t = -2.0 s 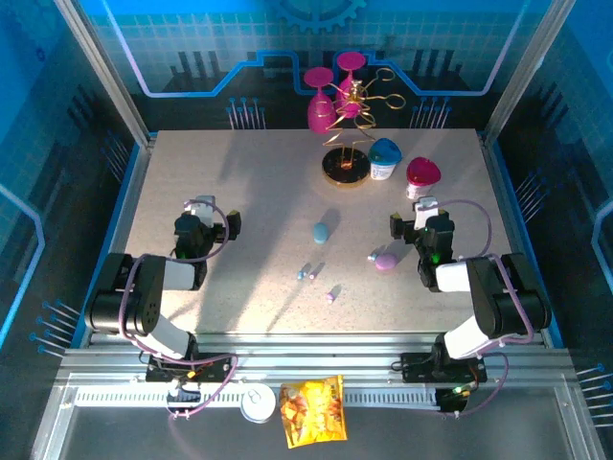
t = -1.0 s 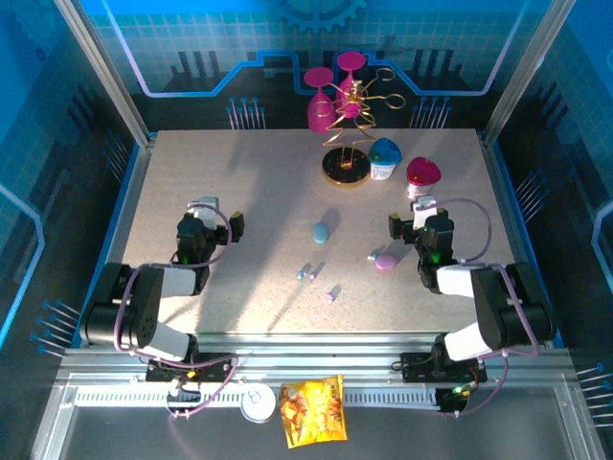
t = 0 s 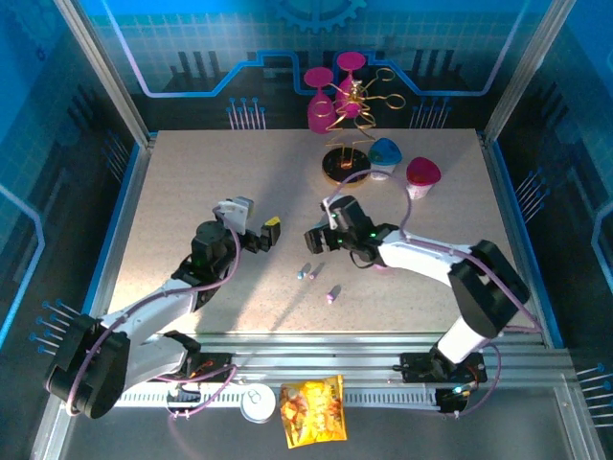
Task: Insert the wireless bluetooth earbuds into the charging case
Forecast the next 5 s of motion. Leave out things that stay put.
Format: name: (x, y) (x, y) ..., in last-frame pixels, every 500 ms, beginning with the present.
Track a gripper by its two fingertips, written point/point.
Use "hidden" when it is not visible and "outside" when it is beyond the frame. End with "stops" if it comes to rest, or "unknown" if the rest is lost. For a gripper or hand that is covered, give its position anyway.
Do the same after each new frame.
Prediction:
blue charging case: hidden hidden hidden (314, 228) (325, 215) (332, 209) hidden hidden (329, 238) hidden hidden
robot's left gripper: (244, 206)/(276, 218) (242, 207)/(274, 219) (242, 208)/(274, 221) (253, 211)/(282, 229) (285, 218)/(301, 245) (287, 216)/(303, 245) (287, 217)/(303, 246) (287, 218)/(303, 247) stops
robot's right gripper: (312, 236)/(342, 225) (311, 239)/(329, 233) (317, 239)/(326, 236) (315, 236)/(322, 230) (323, 234)/(328, 226) (343, 232)/(352, 230) (337, 242)/(356, 241) (313, 246)/(331, 244) (318, 226)/(342, 224) (315, 244)/(335, 240) (316, 245)/(333, 238)

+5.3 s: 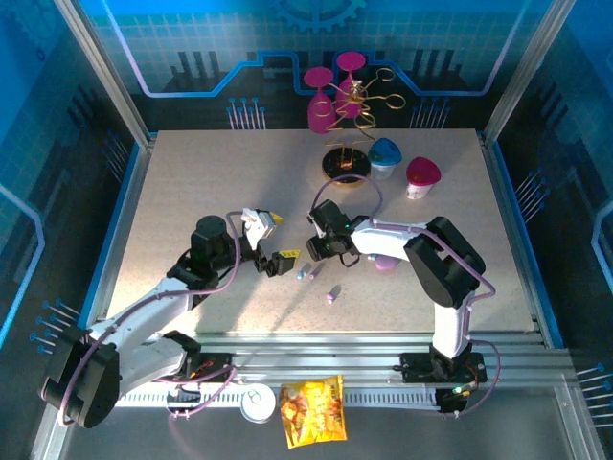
blue charging case: hidden (317, 230) (315, 234) (313, 239) (311, 244) (311, 248) (312, 251) (314, 250) (312, 245) (310, 241) (304, 232)
robot's left gripper: (283, 222)/(300, 251) (282, 221)/(299, 250) (289, 218)/(303, 250) (305, 231)/(308, 265) (310, 239)/(309, 266) (311, 244)/(310, 265) (311, 252)/(310, 262) (311, 249)/(311, 260) (312, 250)/(311, 261) (310, 250)/(310, 262) (298, 232)/(301, 243)
robot's right gripper: (315, 250)/(330, 243) (318, 244)/(327, 239) (325, 226)/(330, 217) (325, 244)/(326, 233) (315, 256)/(316, 245) (315, 261)/(315, 250) (316, 265)/(316, 254) (319, 259)/(321, 238) (326, 237)/(333, 217) (330, 241)/(336, 215) (340, 223)/(352, 204)

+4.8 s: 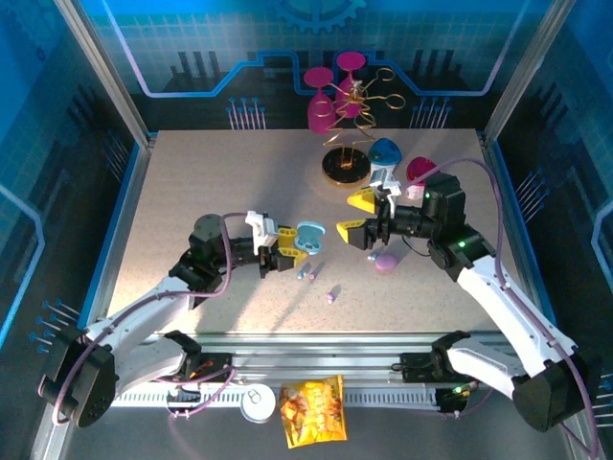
blue charging case: (308, 238) (298, 223) (297, 224) (296, 225) (295, 225) stops
robot's left gripper: (304, 240)/(306, 251) (294, 226)/(298, 237) (294, 225)/(298, 236) (293, 225)/(297, 236) (291, 227)/(294, 239) (291, 227)/(294, 239) (290, 227)/(294, 239) stops
robot's right gripper: (339, 225)/(349, 202) (341, 224)/(359, 216) (348, 243)/(369, 240) (297, 259)/(311, 252) (290, 273)/(302, 266) (292, 284)/(303, 276) (296, 283)/(308, 274) (285, 279)/(295, 270) (298, 287)/(308, 278) (297, 280)/(308, 270) (288, 280)/(298, 272)

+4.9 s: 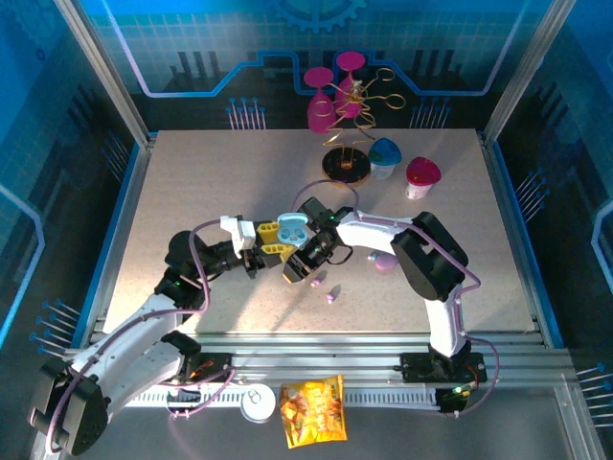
robot's right gripper: (288, 279)/(298, 271) (296, 288)/(305, 282) (292, 276)/(302, 269) (291, 278)/(301, 272) (291, 282)/(301, 276) (293, 284)/(299, 281) (295, 285)/(299, 283) (297, 283)/(299, 282) (329, 248)/(332, 247) (356, 238)/(358, 237) (359, 237)/(361, 237)

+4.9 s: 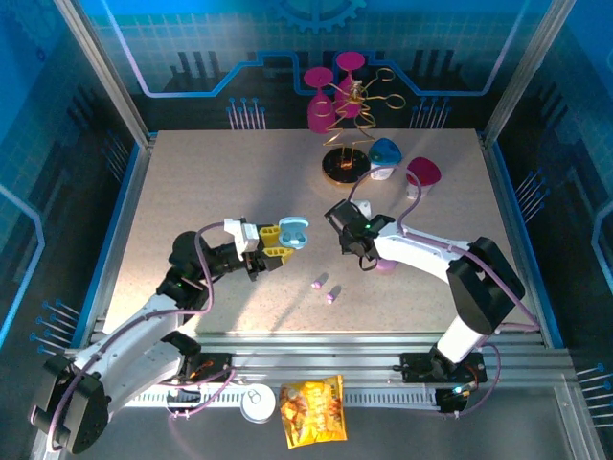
blue charging case: (293, 233) (298, 226) (302, 220) (306, 214) (306, 214) (306, 213) (305, 211) stops
robot's left gripper: (289, 235)/(292, 246) (293, 229)/(297, 239) (299, 219)/(304, 229) (301, 217)/(306, 226) (301, 216)/(306, 226) (301, 216)/(306, 225) (300, 214)/(306, 224) (299, 213)/(304, 223) stops
robot's right gripper: (359, 238)/(361, 238) (355, 226)/(357, 226) (334, 222)/(336, 222) (304, 212)/(306, 211) (301, 215)/(304, 214) (302, 216)/(304, 216) (300, 221)/(316, 214) (349, 217)/(366, 214) (373, 260)/(388, 265) (354, 246)/(371, 250) (357, 245)/(374, 249)

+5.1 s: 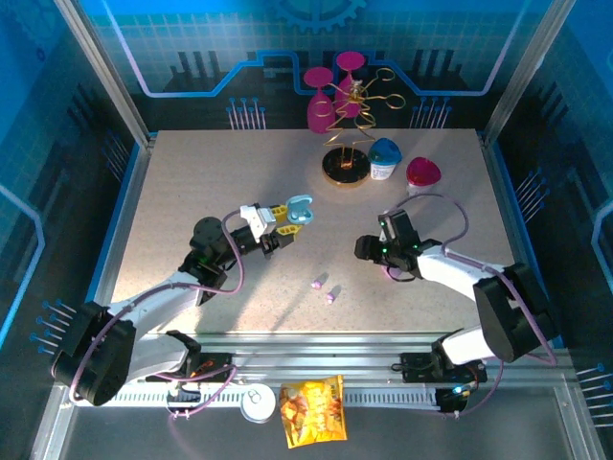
robot's right gripper: (360, 248)/(377, 252) (362, 250)/(375, 254) (365, 249)/(380, 253) (365, 251)/(377, 255) (353, 252)/(361, 253) (347, 243)/(361, 244) (350, 240)/(365, 242) (352, 251)/(365, 252) (350, 249)/(363, 249) (355, 240)/(367, 235) (352, 255)/(361, 247)

